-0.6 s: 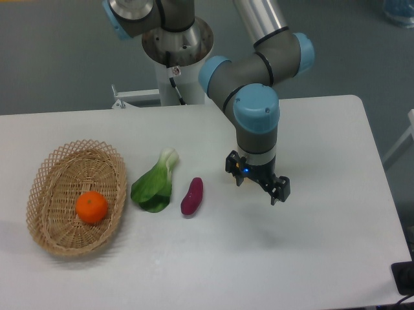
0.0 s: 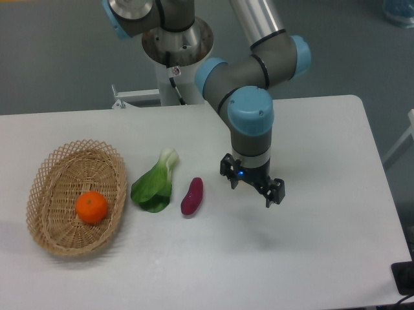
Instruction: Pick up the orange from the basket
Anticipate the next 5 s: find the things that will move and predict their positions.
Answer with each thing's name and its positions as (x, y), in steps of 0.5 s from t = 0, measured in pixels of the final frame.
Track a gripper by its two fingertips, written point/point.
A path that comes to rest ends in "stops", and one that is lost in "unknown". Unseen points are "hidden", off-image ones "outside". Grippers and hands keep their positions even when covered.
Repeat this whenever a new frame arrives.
round orange fruit: (91, 207) (91, 207) (91, 207) (91, 207) (91, 207) (91, 207) (91, 207) (89, 207) (98, 208) (143, 211) (188, 210)
gripper: (270, 203)/(238, 186) (237, 217)/(204, 203) (191, 227)/(158, 213) (133, 224)/(105, 206) (108, 218)/(84, 197) (102, 214)/(80, 193) (105, 216)/(83, 195) (100, 214)/(84, 199) (98, 210)/(84, 196) (154, 216)/(135, 205) (206, 212)/(186, 203)

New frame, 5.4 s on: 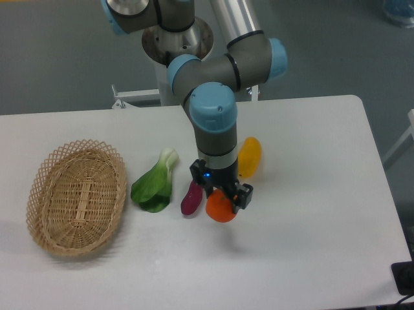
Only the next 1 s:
round orange fruit: (221, 207) (244, 201) (254, 199)
gripper: (234, 209)/(214, 198) (255, 204)/(234, 193) (268, 202)/(246, 191)

